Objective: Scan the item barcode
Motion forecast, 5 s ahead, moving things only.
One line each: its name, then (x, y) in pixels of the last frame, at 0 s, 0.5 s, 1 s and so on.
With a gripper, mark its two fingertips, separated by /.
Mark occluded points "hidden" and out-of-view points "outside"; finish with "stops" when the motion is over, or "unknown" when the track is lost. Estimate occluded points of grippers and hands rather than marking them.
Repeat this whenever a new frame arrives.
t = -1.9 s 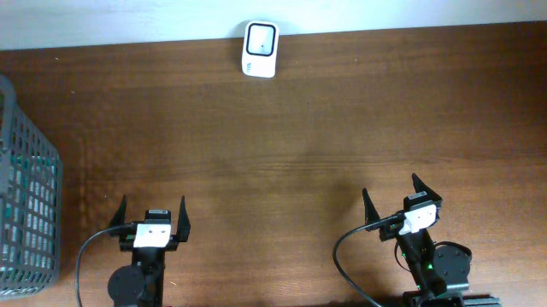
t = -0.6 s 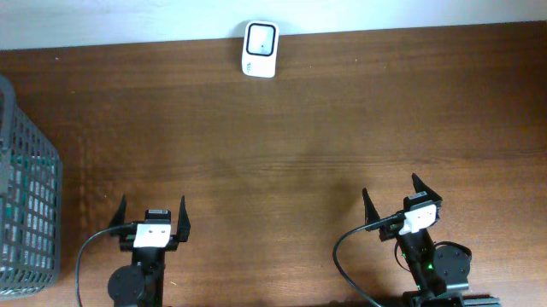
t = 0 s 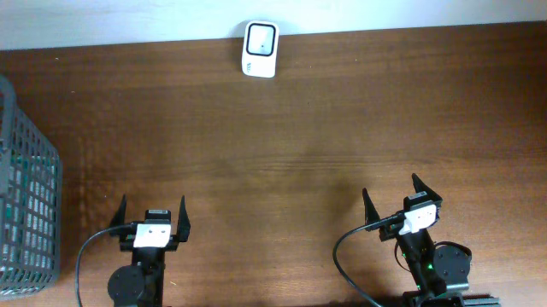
robot's left gripper: (125, 201)/(176, 201) (125, 201)/(176, 201) (125, 200)/(176, 201) (122, 190)/(175, 191) (119, 128)/(172, 136) (146, 126)/(189, 129) outside outside outside/(2, 204) outside outside

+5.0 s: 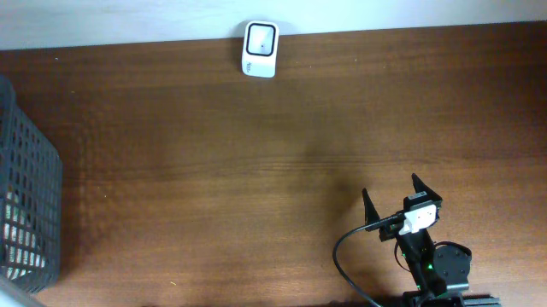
large green and white flat package: hidden (191, 146) (250, 153) (289, 153) (297, 152) stops
robot's left gripper: outside (171, 107)/(171, 107) (262, 136)/(262, 136) (263, 145)/(282, 128) (48, 112)/(88, 84) outside outside/(2, 222) outside/(19, 231) outside outside (178, 139)/(178, 139)

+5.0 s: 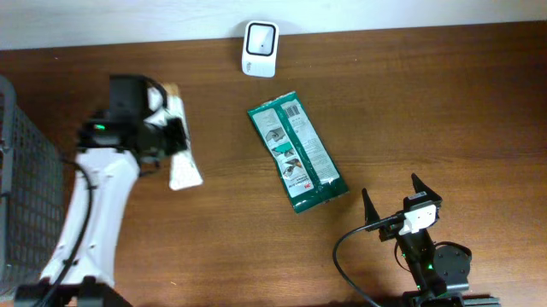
white tube with gold cap: (179, 138) (220, 153) (245, 162) stops
small mint green packet: hidden hidden hidden hidden hidden hidden hidden hidden hidden (192, 157) (201, 165)
robot's left gripper: (178, 139)/(178, 139) (235, 161)/(235, 161) (223, 152)/(244, 145) outside/(10, 94) outside outside outside outside outside (170, 119)/(170, 119) (212, 172)/(212, 172)

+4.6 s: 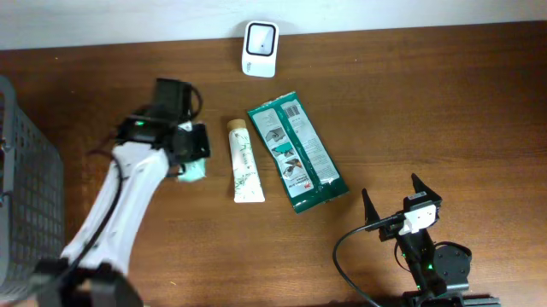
small mint green packet: (192, 157) (203, 168) (214, 178) (218, 182) (218, 182) (218, 182) (218, 182) (218, 182) (218, 182) (218, 182) (222, 184)
small orange pack: hidden hidden hidden hidden hidden hidden hidden hidden hidden (183, 140) (197, 160)
robot's left gripper: (190, 142)/(190, 142) (211, 173)/(214, 171) (195, 135)/(220, 127) outside outside outside outside outside outside (143, 118)/(143, 118) (191, 175)/(191, 175)

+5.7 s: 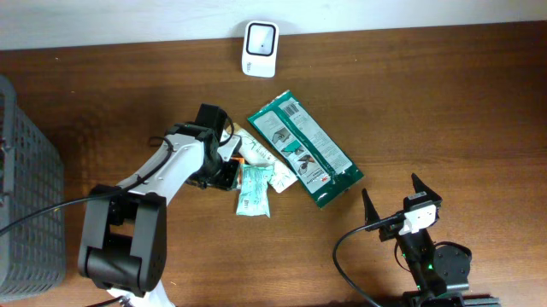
robot's left gripper: (224, 181)/(232, 182) (183, 97)/(206, 99) outside outside outside outside outside outside outside/(6, 187) outside/(4, 187) outside

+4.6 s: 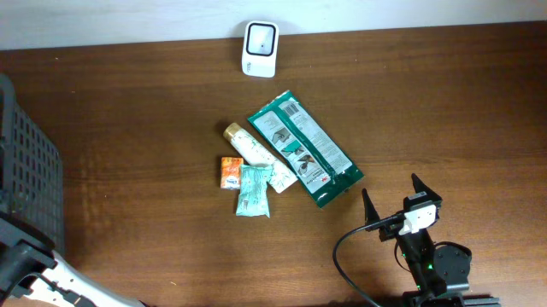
jar with green lid: hidden hidden (138, 103) (175, 155) (188, 166) (192, 172) stops
robot's left gripper: outside/(0, 189) outside (82, 83)/(109, 73) (169, 161)/(192, 157) (175, 159)/(197, 157) (179, 169)/(201, 166) (176, 171)/(205, 168) (106, 126)/(152, 117) (78, 130)/(125, 118) stops
robot's right gripper: (366, 191)/(408, 177) (366, 191)/(408, 177) (366, 191)/(408, 177) (366, 191)/(408, 177) (366, 191)/(408, 177) (366, 191)/(408, 177) (366, 191)/(408, 177) (366, 191)/(408, 177) (366, 191)/(408, 177) (366, 191)/(409, 177) (352, 181)/(390, 157)

